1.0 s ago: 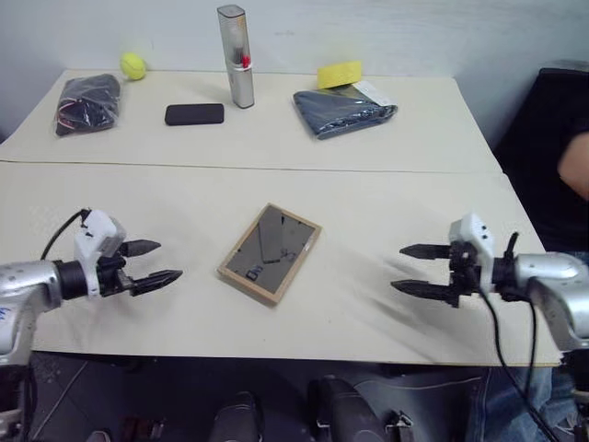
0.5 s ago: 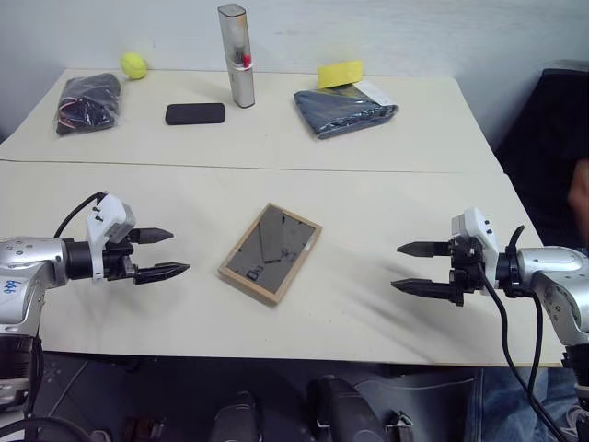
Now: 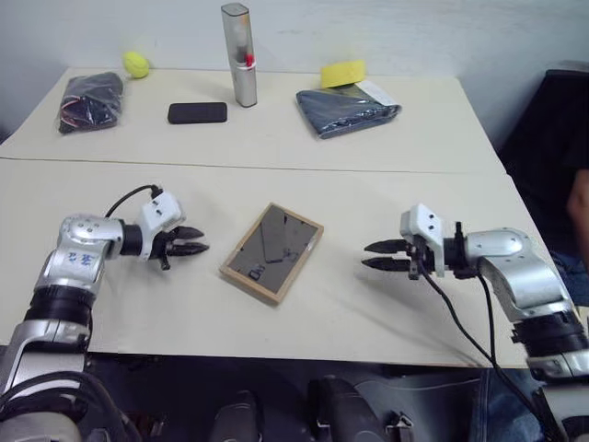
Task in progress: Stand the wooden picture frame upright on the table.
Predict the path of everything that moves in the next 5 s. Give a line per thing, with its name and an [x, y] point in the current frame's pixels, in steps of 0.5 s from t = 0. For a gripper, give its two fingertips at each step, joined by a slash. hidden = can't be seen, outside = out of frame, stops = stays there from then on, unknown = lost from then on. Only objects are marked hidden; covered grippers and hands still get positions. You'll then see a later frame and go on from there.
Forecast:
wooden picture frame: [271, 253] [284, 262] [289, 264] [292, 264] [295, 264] [297, 253] [299, 239] [300, 234] [301, 229] [289, 224] [284, 192]
left gripper: [204, 234]/[210, 247] [241, 267]/[244, 272] [260, 279]/[262, 281] [275, 286]/[279, 284] [291, 293]/[295, 287] [280, 277]/[284, 272] [276, 262]/[280, 258] [276, 257]/[279, 252] [275, 252]/[279, 247] [265, 250]/[269, 245] [196, 244]/[209, 273]
right gripper: [364, 249]/[361, 262] [333, 244]/[332, 248] [327, 249]/[327, 252] [328, 261]/[328, 264] [329, 274]/[329, 277] [319, 247]/[316, 267] [307, 213]/[302, 252] [315, 200]/[309, 237] [322, 187]/[316, 222] [303, 195]/[301, 203] [288, 181]/[286, 190]

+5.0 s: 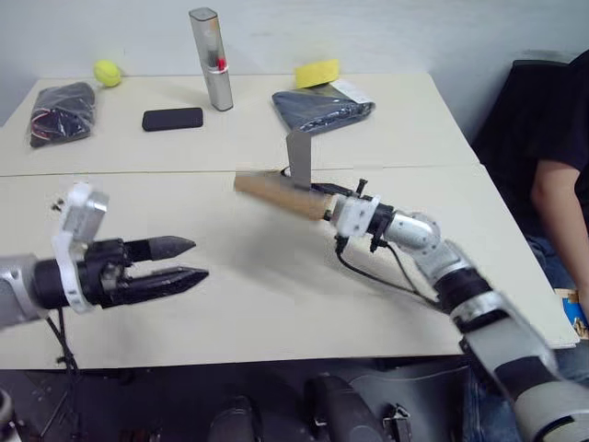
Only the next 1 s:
wooden picture frame: [284, 192] [294, 215] [299, 219]
right gripper: [288, 181]/[286, 190] [296, 240]/[294, 249] [320, 247]/[311, 277]

